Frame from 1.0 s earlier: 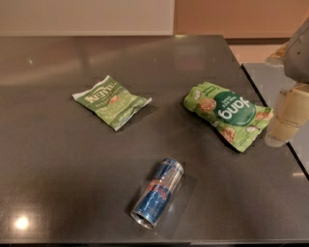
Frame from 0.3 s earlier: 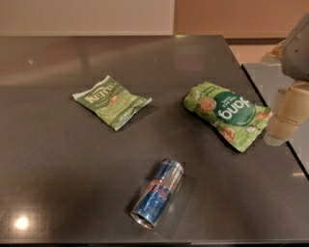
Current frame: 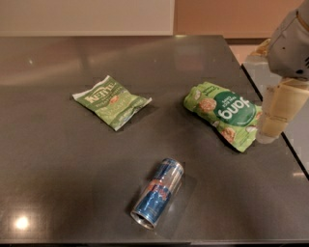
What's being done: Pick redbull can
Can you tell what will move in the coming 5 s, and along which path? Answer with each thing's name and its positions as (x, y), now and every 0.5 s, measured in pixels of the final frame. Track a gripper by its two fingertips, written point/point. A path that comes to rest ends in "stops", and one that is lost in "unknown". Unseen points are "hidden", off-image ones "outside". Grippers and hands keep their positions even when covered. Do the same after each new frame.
Red Bull can: (158, 193) (158, 193) (158, 193) (158, 193) (158, 193) (158, 193) (158, 193) (156, 192) (152, 188) (149, 173) (142, 146)
robot gripper: (243, 63)/(262, 142) (211, 69)/(239, 150) (180, 86)/(221, 168) (150, 108)/(206, 190) (131, 127)/(198, 200) (122, 143)/(195, 204) (124, 158)/(192, 203) (130, 170)/(185, 199) (143, 174)/(171, 190) (141, 161)/(169, 177) (135, 135)/(161, 152)

